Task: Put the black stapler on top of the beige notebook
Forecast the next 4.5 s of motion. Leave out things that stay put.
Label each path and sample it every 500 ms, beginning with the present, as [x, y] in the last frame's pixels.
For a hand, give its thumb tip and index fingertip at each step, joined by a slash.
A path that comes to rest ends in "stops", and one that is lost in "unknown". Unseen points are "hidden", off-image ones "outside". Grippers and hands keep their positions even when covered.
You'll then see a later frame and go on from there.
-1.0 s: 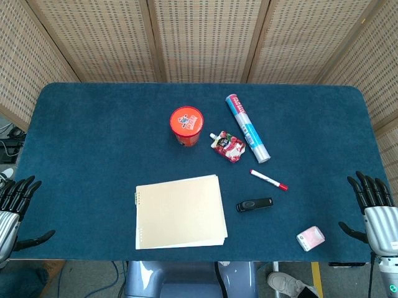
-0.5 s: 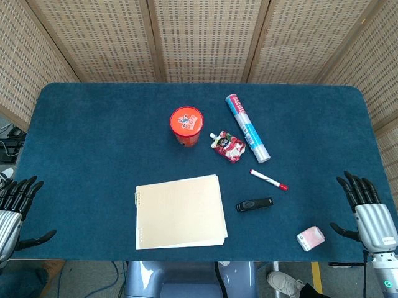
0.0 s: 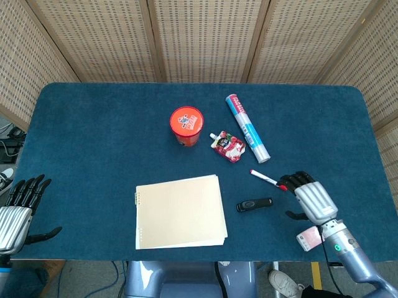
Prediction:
black stapler: [254, 204] [254, 204] [254, 204] [244, 199] [206, 191] [188, 203] [188, 213] stops
left robot hand: [62, 228]/[51, 180] [63, 224]/[52, 177] [62, 223]/[52, 176] [60, 220]/[47, 174] [58, 218]/[45, 171] [56, 217]/[42, 170] [55, 217]/[42, 170] [57, 218]/[44, 171] [58, 219]/[45, 172] [59, 220]/[47, 173]
right robot hand: [287, 212]/[277, 184] [261, 213]/[252, 192] [256, 211]/[249, 197] [248, 208]/[239, 193] [210, 199]/[199, 185] [191, 210]/[178, 198] [190, 217]/[173, 205] [198, 214]/[174, 195] [260, 207]/[248, 176] [320, 202]/[321, 159]

